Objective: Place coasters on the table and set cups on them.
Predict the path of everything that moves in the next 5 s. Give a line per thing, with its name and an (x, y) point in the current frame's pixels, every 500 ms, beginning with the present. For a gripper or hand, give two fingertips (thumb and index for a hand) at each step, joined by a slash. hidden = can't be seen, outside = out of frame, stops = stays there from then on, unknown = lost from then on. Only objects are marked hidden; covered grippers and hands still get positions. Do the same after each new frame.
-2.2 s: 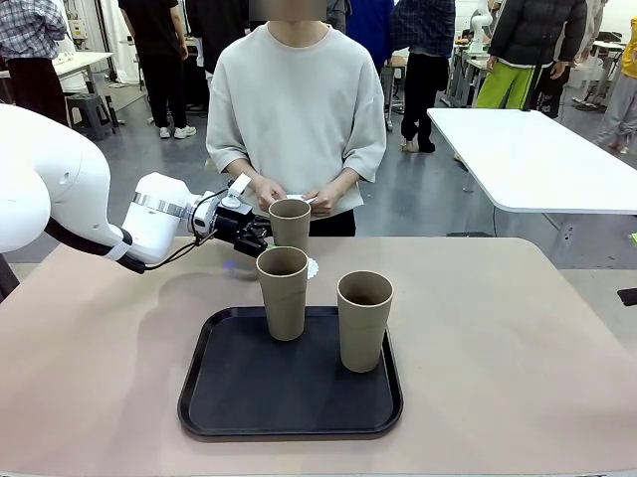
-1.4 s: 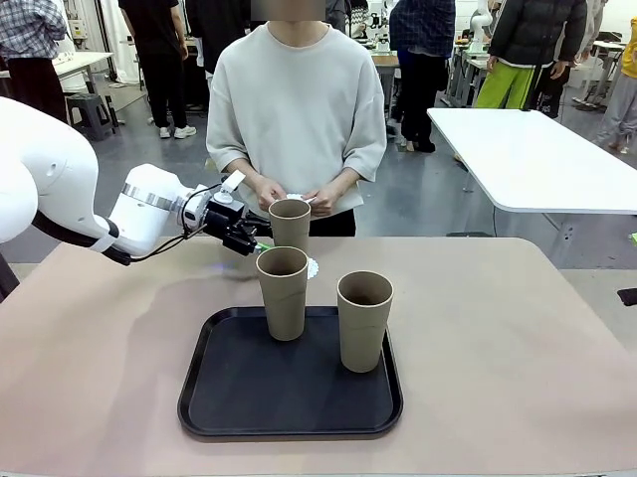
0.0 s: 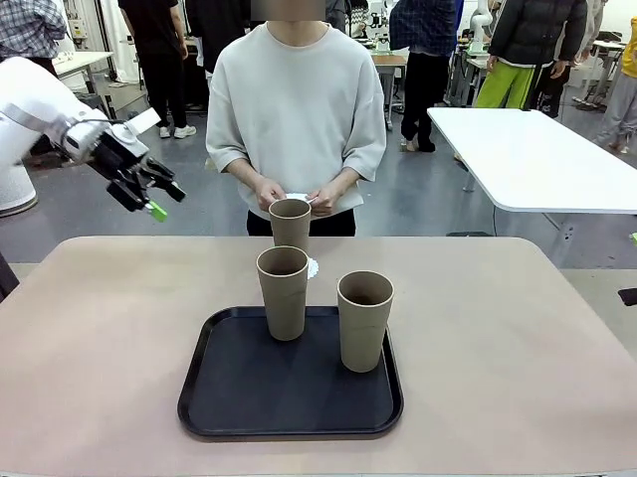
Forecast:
robot's left gripper: (166, 218)/(185, 199) (126, 205)/(144, 182) (123, 222)/(139, 196) (120, 219)/(136, 194) (121, 218)/(137, 193) (122, 213)/(115, 195) (61, 246)/(37, 246) (64, 229)/(53, 241) outside/(10, 251) outside outside

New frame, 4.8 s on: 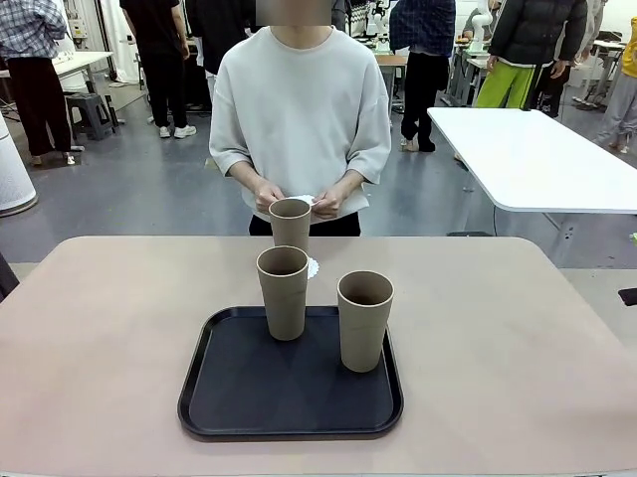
white scalloped paper coaster: (296, 202) (288, 195) (141, 245) (133, 259) (125, 273) (120, 281) stops
hand on the left: (283, 198)/(279, 205) (274, 190)/(279, 197) (135, 238)/(121, 236) (190, 221)/(179, 225) (245, 203)/(237, 214) (277, 193)/(272, 208) (276, 196)/(272, 209) (275, 199)/(273, 209) (278, 200)/(275, 209) (285, 198)/(280, 206) (289, 197)/(282, 205)
robot's left gripper: outside outside outside outside outside outside outside outside (1, 172)/(4, 190) (91, 202)/(83, 192) (150, 264)/(151, 231)

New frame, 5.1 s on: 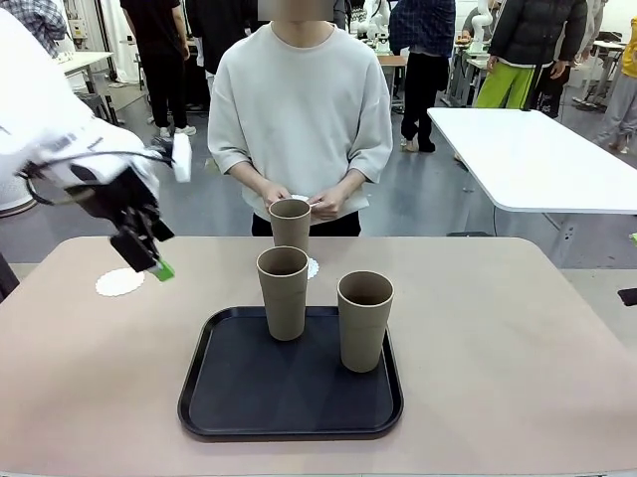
robot's left gripper: (164, 273)/(165, 238) (203, 295)/(205, 259) (205, 293)/(207, 257) (225, 272)/(228, 240) (218, 283)/(230, 254) (238, 291)/(244, 262) (252, 295)/(257, 263) (250, 294)/(254, 263) (251, 295)/(255, 263) (247, 300)/(255, 269) (246, 304)/(254, 274)

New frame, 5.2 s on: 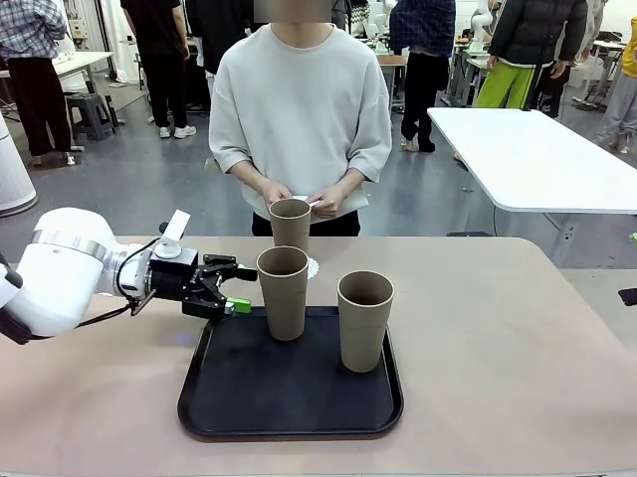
tall brown cup: (284, 292) (284, 292) (284, 292) (284, 292) (286, 293) (287, 294) (289, 295) (289, 295) (239, 257) (169, 214) (145, 204)
robot's left gripper: (252, 307)/(259, 276) (257, 310)/(266, 280) (269, 310)/(276, 280) (277, 314)/(284, 284) (286, 319)/(293, 288) (291, 320)/(298, 289) (301, 317)/(305, 293) (304, 315)/(308, 295) (273, 295)/(280, 270) (174, 228)/(184, 208) (159, 226)/(170, 205)

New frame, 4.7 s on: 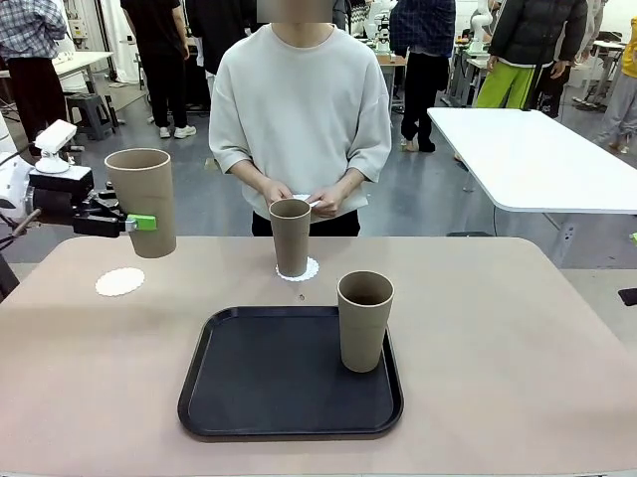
tall brown cup: (144, 202) (145, 205) (125, 205) (89, 208) (73, 211) (73, 214) (87, 225) (93, 238) (90, 240) (91, 241) (102, 244)
robot's left gripper: (159, 224)/(170, 203) (159, 227)/(170, 206) (142, 222)/(153, 203) (102, 225)/(112, 207) (87, 228)/(95, 211) (87, 230)/(96, 212) (103, 243)/(113, 225) (105, 254)/(116, 236) (101, 256)/(114, 238) (102, 257)/(115, 239) (114, 259)/(124, 241)

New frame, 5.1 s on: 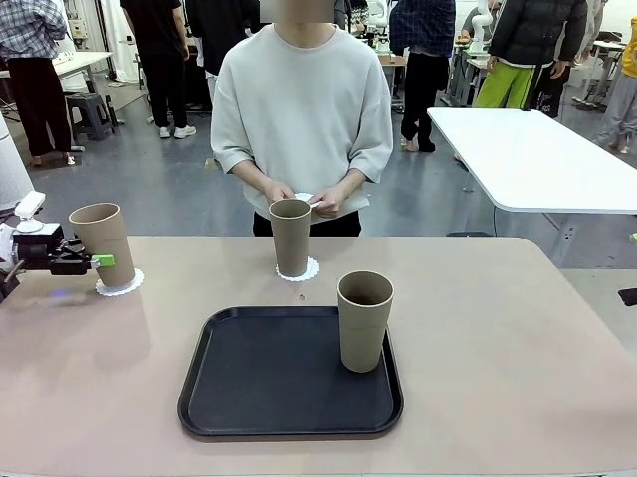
robot's left gripper: (116, 260)/(126, 242) (119, 262)/(127, 244) (118, 262)/(127, 244) (117, 263)/(126, 245) (114, 265)/(126, 246) (112, 269)/(126, 249) (112, 269)/(126, 250) (109, 270)/(124, 251) (103, 271)/(118, 251) (99, 271)/(115, 251) (94, 269)/(109, 249)

